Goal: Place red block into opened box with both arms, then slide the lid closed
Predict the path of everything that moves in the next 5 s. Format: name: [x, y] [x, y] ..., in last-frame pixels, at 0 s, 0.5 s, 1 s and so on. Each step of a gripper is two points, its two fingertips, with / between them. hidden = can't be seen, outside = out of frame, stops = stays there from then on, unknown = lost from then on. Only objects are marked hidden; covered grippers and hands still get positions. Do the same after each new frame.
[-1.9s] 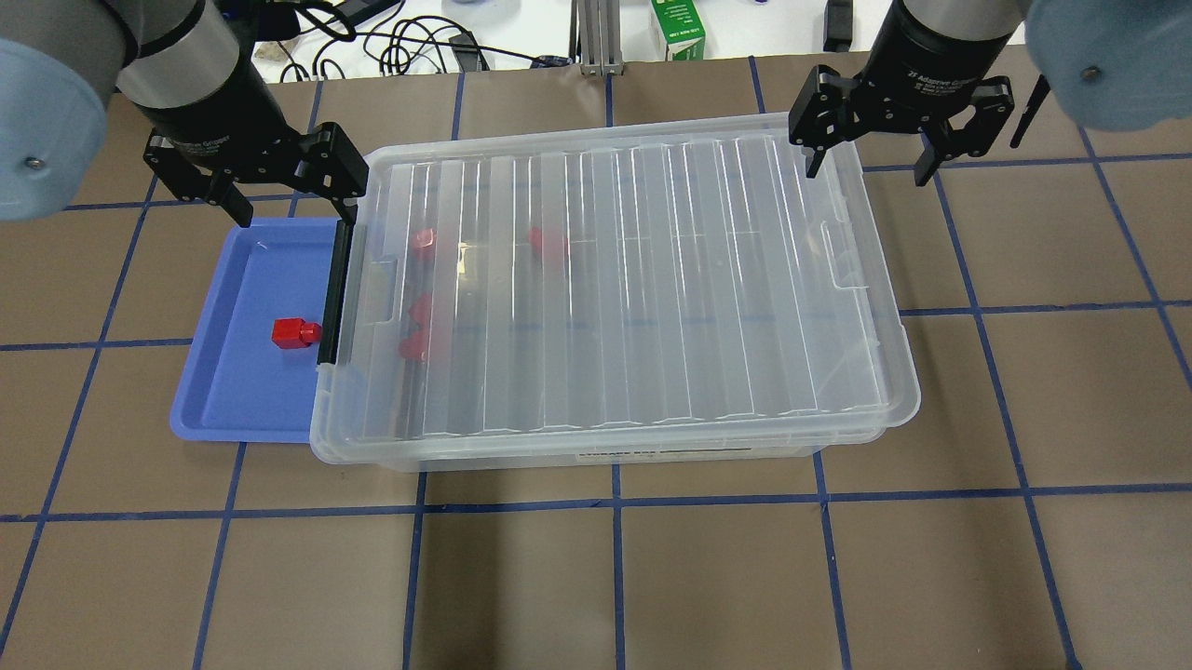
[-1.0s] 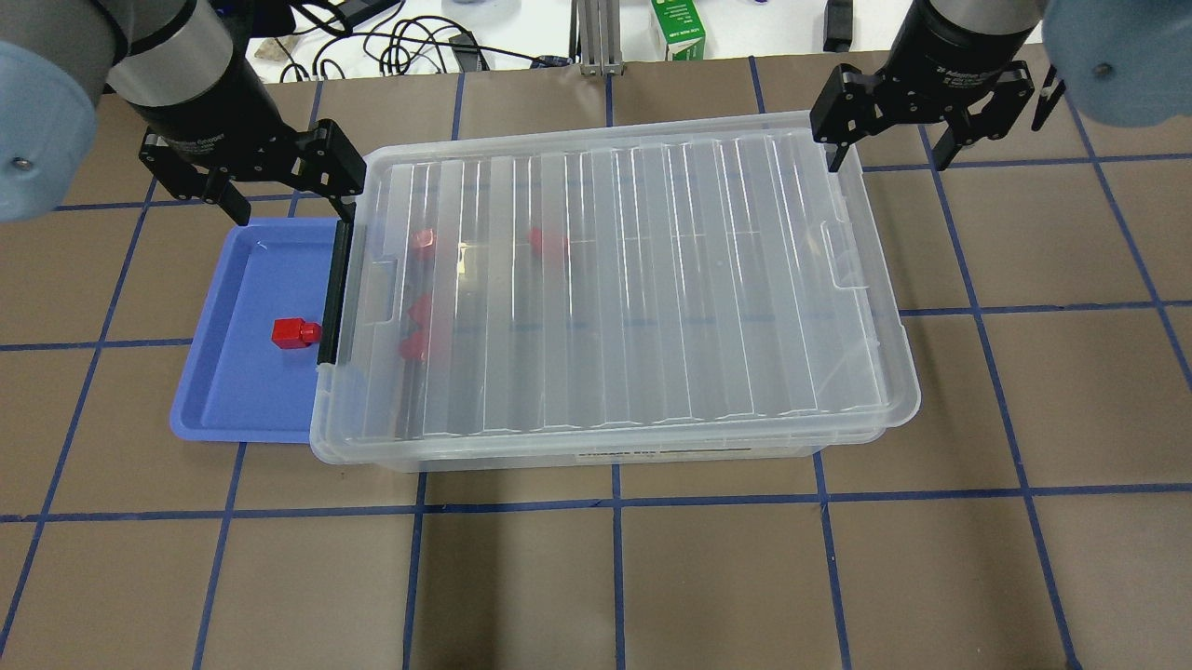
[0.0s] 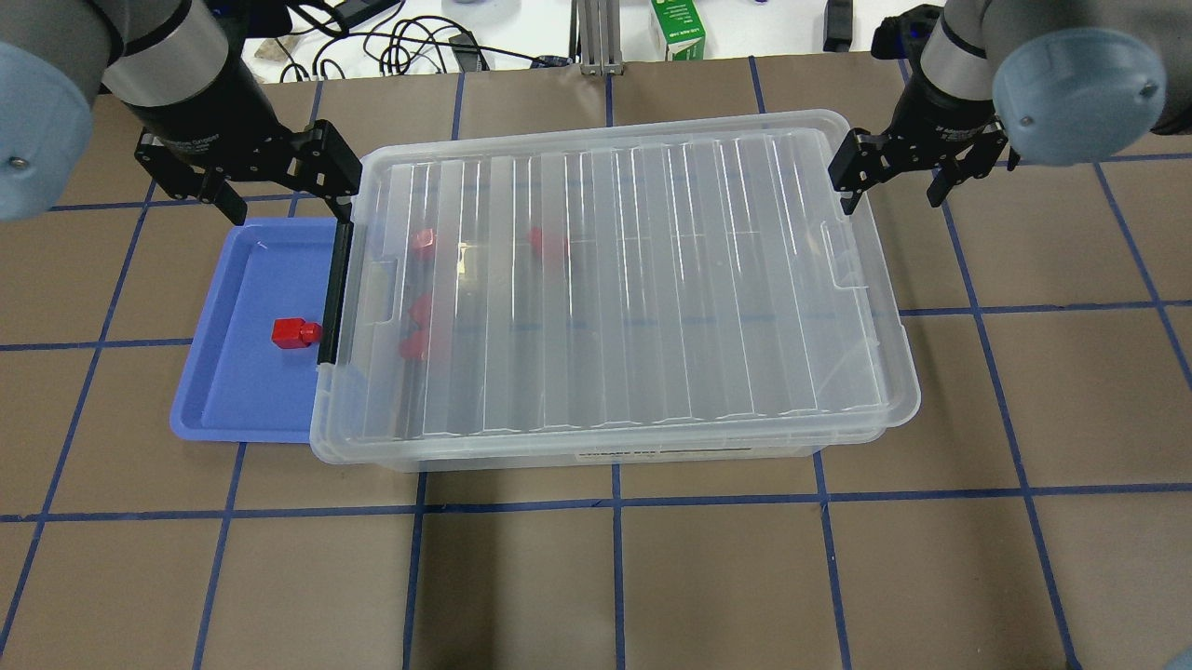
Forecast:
red block: [294, 333] [294, 333] [294, 333] [294, 333] [294, 333] [294, 333] [294, 333] [292, 332] [276, 319] [252, 300] [238, 272]
clear plastic lid: [613, 283] [618, 283] [631, 282] [661, 279] [699, 277] [723, 275] [741, 272] [760, 273] [766, 274] stops
robot's left gripper: [230, 217]/[325, 216] [171, 233]/[253, 238] [193, 256]/[252, 256] [232, 282]/[284, 281] [249, 309]/[300, 306] [263, 336]/[316, 327] [273, 339]/[326, 327] [276, 339]/[325, 327] [282, 324]/[307, 318] [264, 293]/[268, 292] [235, 272]/[240, 271]
robot's right gripper: [844, 213]/[920, 208] [845, 219]/[919, 214] [869, 215]/[943, 212] [899, 214]/[974, 209] [939, 212]/[1014, 209] [960, 211]/[1036, 209] [980, 208]/[1058, 208] [1005, 208]/[1084, 210] stops

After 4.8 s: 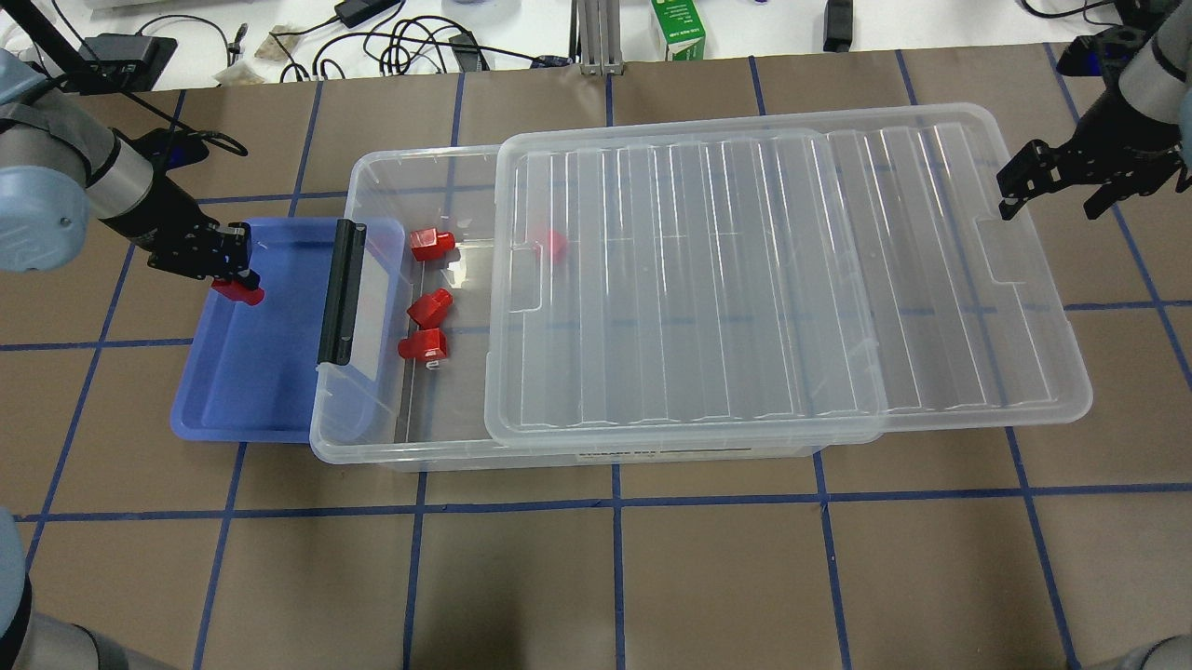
red block: [238, 289] [237, 251] [260, 231] [327, 240] [394, 250] [422, 285] [467, 286] [509, 279] stops
clear plastic lid: [767, 274] [776, 274] [784, 274] [789, 274] stops
robot's left gripper: [251, 286]/[256, 285] [215, 248]/[221, 246] [291, 222]/[296, 221] [383, 227]/[389, 226] [426, 268]/[432, 267] [434, 293]/[440, 292] [432, 300]/[453, 297] [409, 282]/[453, 276] [326, 223]/[405, 218] [250, 186]/[345, 183] [257, 186]/[350, 179]
robot's right gripper: [1009, 211]/[1088, 212] [1021, 212]/[1100, 215] [1030, 214]/[1110, 216] [1038, 214]/[1119, 217] [1055, 184]/[1140, 187] [1102, 137]/outside [1043, 125]/[1153, 133] [873, 123]/[977, 134] [849, 125]/[952, 134] [965, 111]/[1073, 115] [1153, 131]/outside

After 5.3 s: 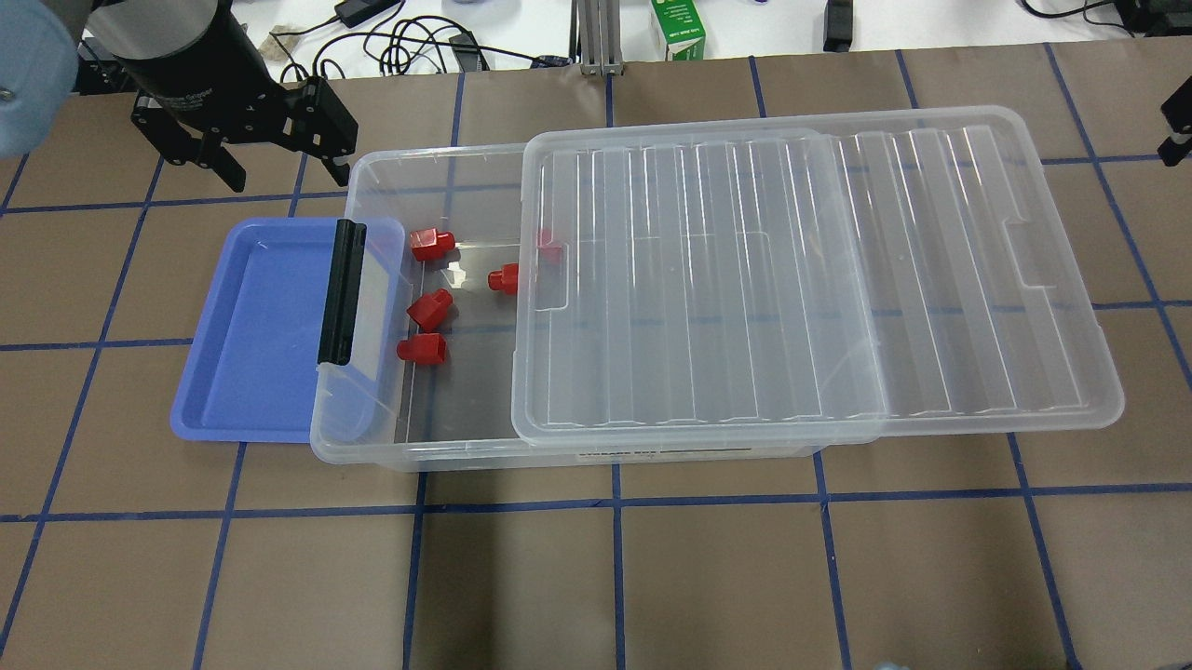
clear plastic lid: [795, 274] [795, 274] [795, 274] [778, 275] [712, 278] [652, 281] [624, 282] [609, 283] stops
robot's right gripper: [1168, 159]/outside [1113, 214]/outside [1082, 237]/[1165, 236] [1044, 232]/[1124, 232] [983, 223]/[1061, 224] [919, 216]/[998, 219] [881, 216]/[959, 218] [891, 189]/[972, 189] [936, 123]/[1032, 123] [898, 121]/[1000, 126] [835, 129]/[936, 136]

